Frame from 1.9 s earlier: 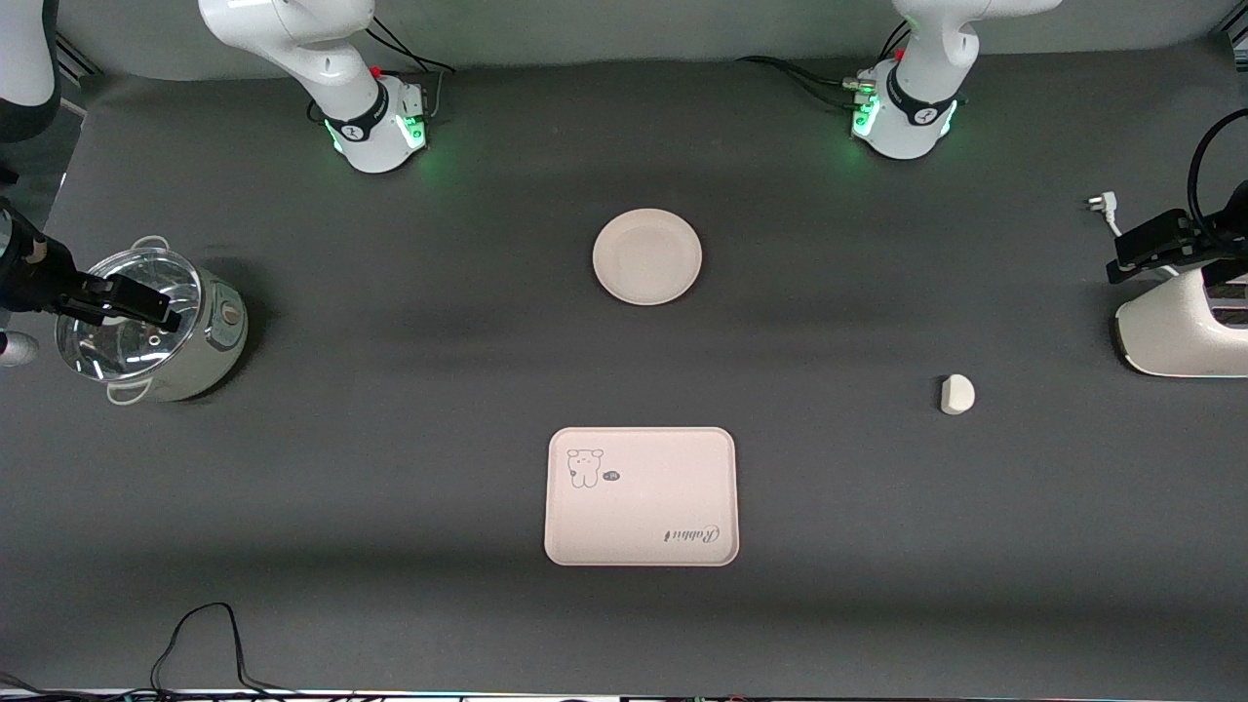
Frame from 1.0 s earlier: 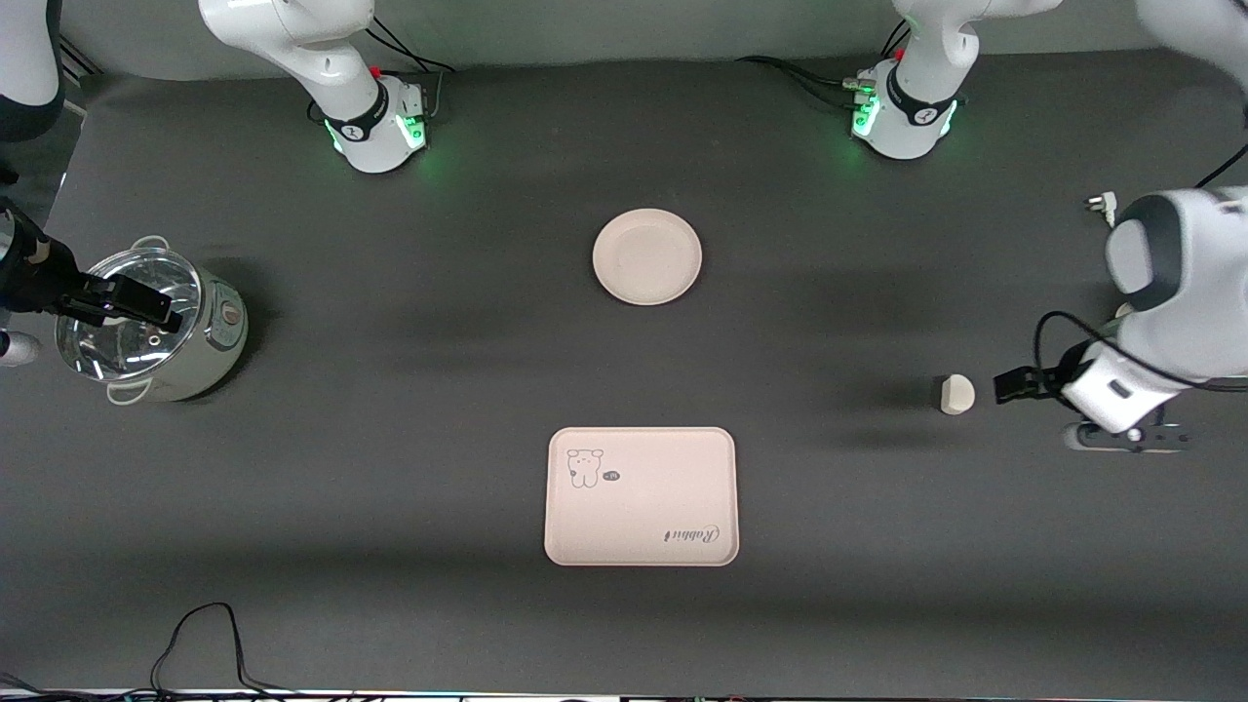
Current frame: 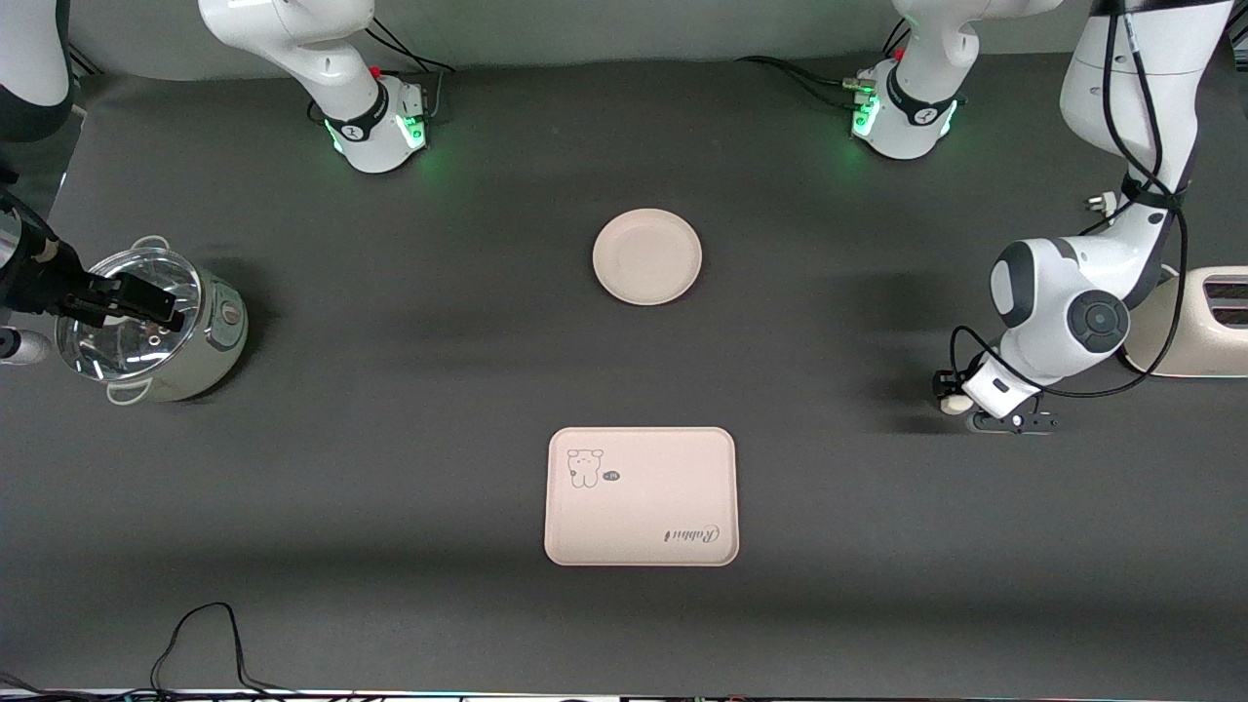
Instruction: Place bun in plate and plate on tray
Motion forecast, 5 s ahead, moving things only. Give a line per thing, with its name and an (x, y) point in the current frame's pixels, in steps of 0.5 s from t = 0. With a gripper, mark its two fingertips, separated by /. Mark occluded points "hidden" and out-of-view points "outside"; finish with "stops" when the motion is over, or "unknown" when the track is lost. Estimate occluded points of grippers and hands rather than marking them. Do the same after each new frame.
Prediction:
small white bun: (957, 394) (946, 390) hidden hidden hidden hidden hidden hidden (669, 275) stops
robot's left gripper: (940, 395)/(973, 395) (925, 378)/(932, 378) (719, 271)/(724, 270) (652, 263)/(656, 263) (637, 272)/(661, 269) (625, 271)/(674, 265) (625, 271)/(673, 265) (648, 303)/(703, 299) (816, 391)/(889, 388) (1015, 346)/(1098, 338) (1067, 331)/(1146, 323)
robot's right gripper: (106, 320)/(177, 324) (106, 320)/(177, 324) (106, 320)/(177, 324) (105, 319)/(176, 324) (110, 318)/(180, 323) (111, 318)/(181, 323) (119, 319)/(190, 322) (188, 313)/(261, 312) (295, 278)/(363, 280) (485, 205)/(550, 211) (538, 177)/(598, 177)

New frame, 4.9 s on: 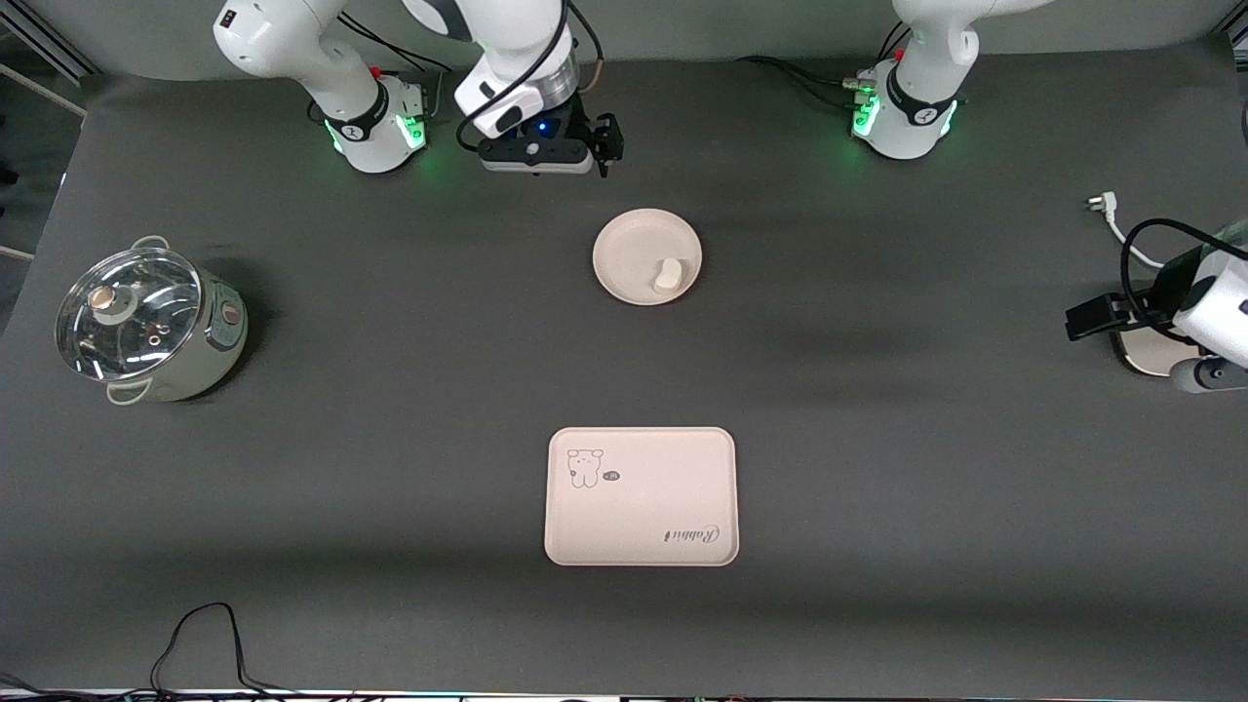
small white bun: (669, 275) (669, 275) (669, 275) (669, 275) (669, 275) (670, 275) (675, 275) (675, 263) (673, 334) (677, 440) (673, 516)
round beige plate: (647, 255) (647, 255) (647, 255) (647, 255) (647, 255) (648, 256) (653, 256) (651, 241) (648, 310) (649, 412) (648, 488)
robot's left gripper: (1073, 332)/(1154, 323) (1059, 335)/(1141, 329) (1065, 339)/(1148, 332) (1089, 338)/(1172, 328) (1117, 314)/(1204, 302) (1108, 314)/(1194, 306) stops
robot's right gripper: (540, 171)/(602, 173) (543, 215)/(595, 212) (562, 258)/(608, 256) (572, 257)/(616, 256) (582, 258)/(611, 257) (595, 259)/(600, 258) (600, 256)/(602, 256) (591, 235)/(593, 234) (582, 270)/(584, 270) (585, 409)/(587, 409) (575, 490)/(577, 490)

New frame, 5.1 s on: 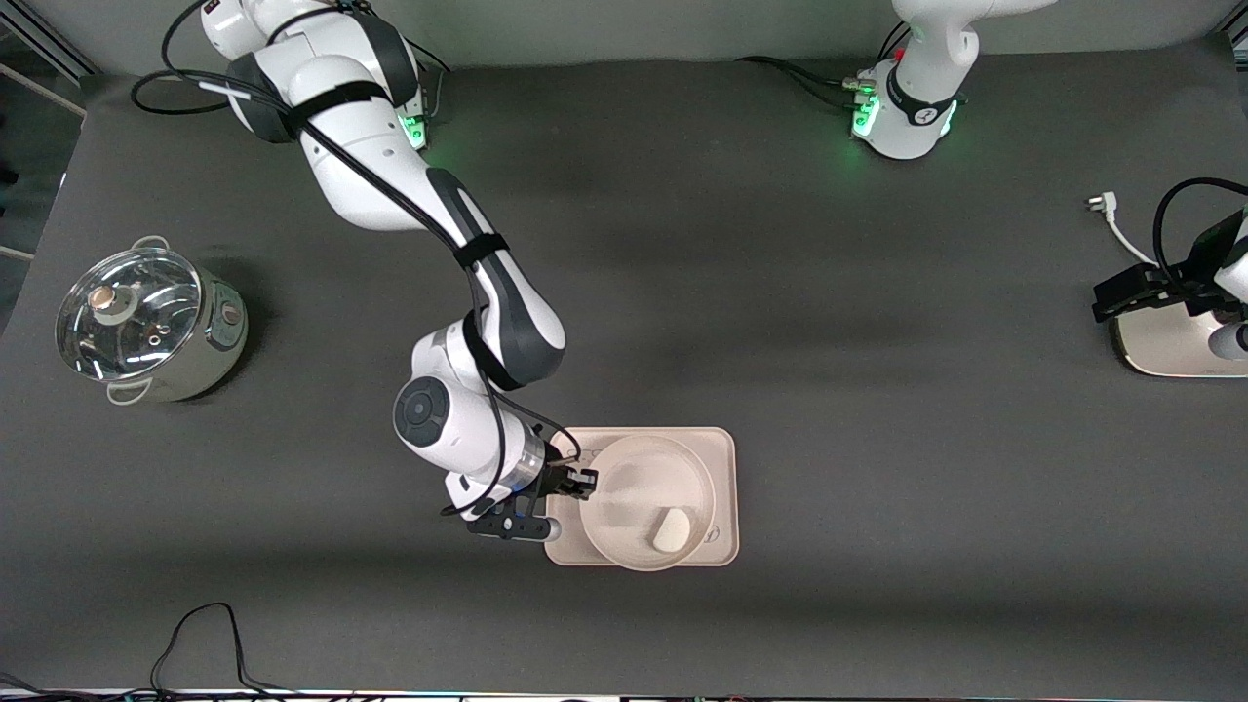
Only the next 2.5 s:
robot's right gripper: (581, 495)/(583, 495) (584, 494)/(586, 494) (575, 495)/(602, 498) (502, 457)/(561, 460) (222, 312)/(295, 311) (112, 313)/(182, 316)

